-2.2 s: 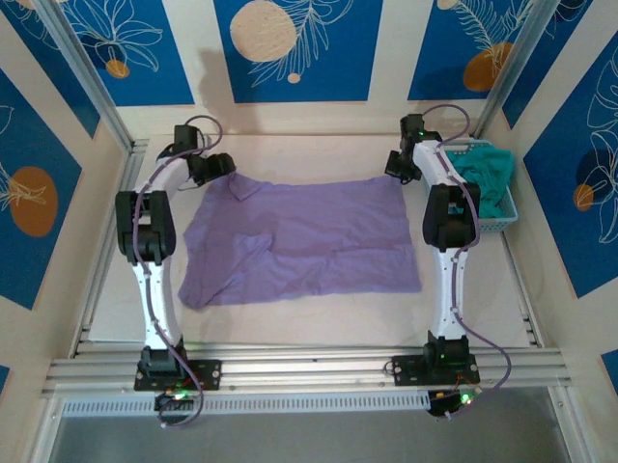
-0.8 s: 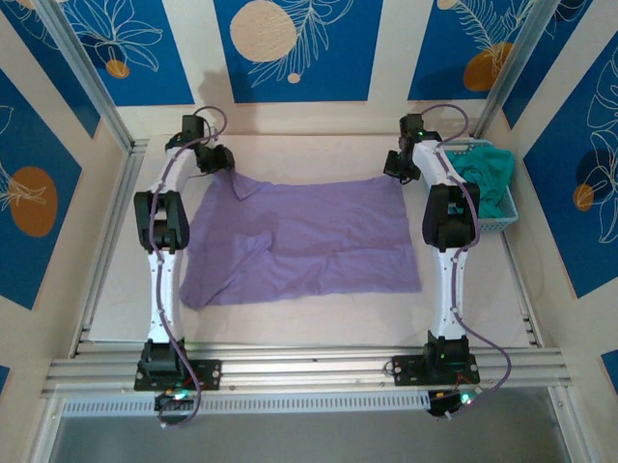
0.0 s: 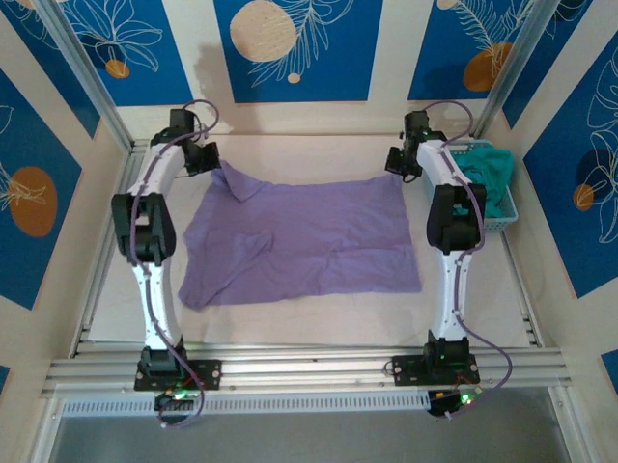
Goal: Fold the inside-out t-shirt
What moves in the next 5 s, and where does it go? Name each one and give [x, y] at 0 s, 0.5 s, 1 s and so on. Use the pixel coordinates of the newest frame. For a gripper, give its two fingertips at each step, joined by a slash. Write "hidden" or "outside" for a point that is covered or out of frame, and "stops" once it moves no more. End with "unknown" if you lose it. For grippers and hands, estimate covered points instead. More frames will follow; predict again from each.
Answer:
purple t-shirt: [298, 238] [298, 240] [299, 240] [299, 240] [298, 240] [298, 247] [298, 254] stops
robot's left gripper: [217, 165]/[217, 165] [201, 186]/[201, 186] [204, 187]/[204, 187] [206, 185]/[206, 185] [203, 187]/[203, 187] [193, 213]/[193, 213] [193, 236]/[193, 236] [197, 237]/[197, 237] stops
robot's right gripper: [395, 170]/[395, 170] [402, 169]/[403, 169] [391, 164]/[403, 167] [393, 176]/[395, 177] [398, 171]/[399, 171] [408, 191]/[408, 191] [413, 226]/[413, 226] [357, 220]/[378, 216] [235, 260]/[254, 237] [218, 246]/[239, 221] [223, 238]/[244, 218]

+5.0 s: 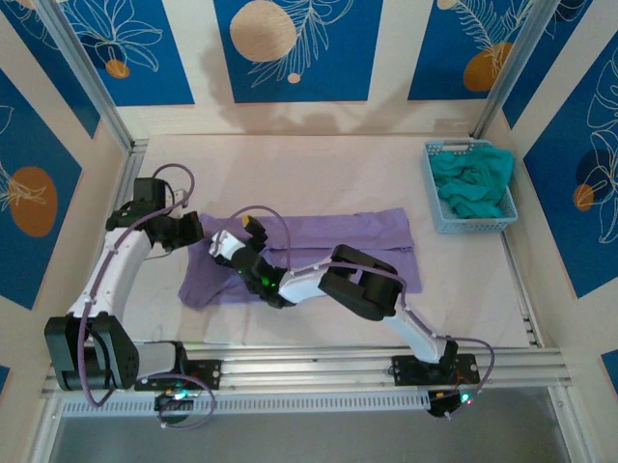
purple t-shirt: [298, 258] [298, 258] [298, 258] [298, 258] [298, 258] [298, 258] [301, 257] [292, 254] [274, 250] [276, 247] [277, 244]
robot's left gripper: [201, 234]/[201, 234] [200, 235]/[200, 235] [200, 244]/[200, 244] [185, 250]/[204, 243] [183, 256]/[212, 241] [191, 260]/[219, 249] [215, 257]/[226, 253] [219, 253]/[220, 253] [158, 213]/[158, 213] [221, 212]/[221, 212] [307, 222]/[326, 220]
robot's right gripper: [222, 238]/[244, 217] [243, 226]/[251, 219] [249, 247]/[249, 246] [260, 283]/[268, 269] [275, 262]/[288, 252] [281, 260]/[294, 250] [282, 260]/[295, 250] [288, 256]/[301, 247] [319, 235]/[334, 230] [335, 229]/[350, 226] [346, 228]/[363, 227]

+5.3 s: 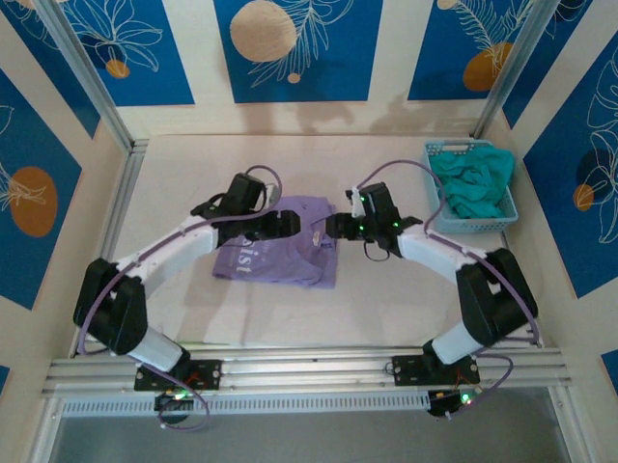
purple t-shirt: [278, 242] [281, 242] [285, 242] [282, 251] [280, 260] [277, 269] [277, 269] [277, 269] [276, 267] [280, 252] [289, 179]
robot's left gripper: [276, 231]/[299, 228] [298, 262]/[318, 261] [318, 252]/[336, 251] [245, 215]/[264, 206] [233, 240]/[254, 232] [242, 273]/[264, 269] [237, 210]/[261, 205] [253, 217]/[269, 215] [262, 218]/[263, 218] [252, 209]/[252, 209] [251, 157]/[252, 157]
robot's right gripper: [329, 225]/[345, 225] [322, 204]/[337, 207] [352, 210]/[368, 215] [311, 263]/[326, 268] [318, 238]/[332, 245] [309, 212]/[325, 216] [322, 233]/[345, 239] [315, 238]/[330, 243] [320, 234]/[321, 235] [320, 215]/[321, 216] [325, 148]/[326, 149]

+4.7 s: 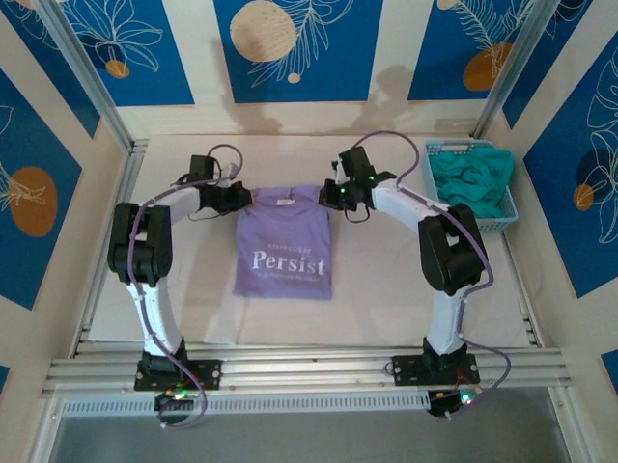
purple t-shirt: [284, 243] [292, 137] [285, 189] [279, 241] [285, 241] [287, 241] [287, 241] [289, 238] [288, 238] [284, 237] [250, 221]
robot's left gripper: [252, 201]/[253, 201] [247, 122]/[247, 122] [245, 202]/[245, 201] [240, 227]/[241, 227] [241, 227]/[248, 223] [225, 225]/[241, 221] [249, 241]/[262, 238] [237, 230]/[257, 226] [247, 234]/[264, 230] [260, 232]/[260, 232] [223, 209]/[223, 209]
robot's right gripper: [321, 200]/[322, 200] [329, 115]/[330, 115] [322, 201]/[323, 201] [319, 227]/[320, 227] [324, 229]/[332, 230] [317, 230]/[330, 229] [318, 240]/[330, 241] [320, 233]/[341, 235] [313, 238]/[332, 243] [310, 233]/[327, 239] [331, 214]/[351, 218]

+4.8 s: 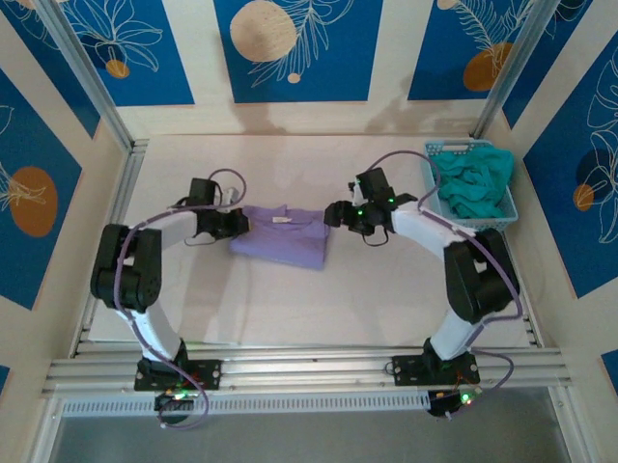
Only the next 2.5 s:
purple t-shirt: [281, 236] [203, 199] [187, 198] [172, 198] stops
robot's left gripper: [248, 227]/[248, 227] [171, 185]/[171, 185] [128, 187]/[143, 189] [135, 194]/[171, 185] [161, 237]/[191, 223] [165, 244]/[196, 235]
robot's right gripper: [327, 220]/[346, 225] [333, 215]/[353, 219] [341, 212]/[360, 216] [352, 209]/[386, 206] [390, 214]/[427, 216] [399, 224]/[433, 226]

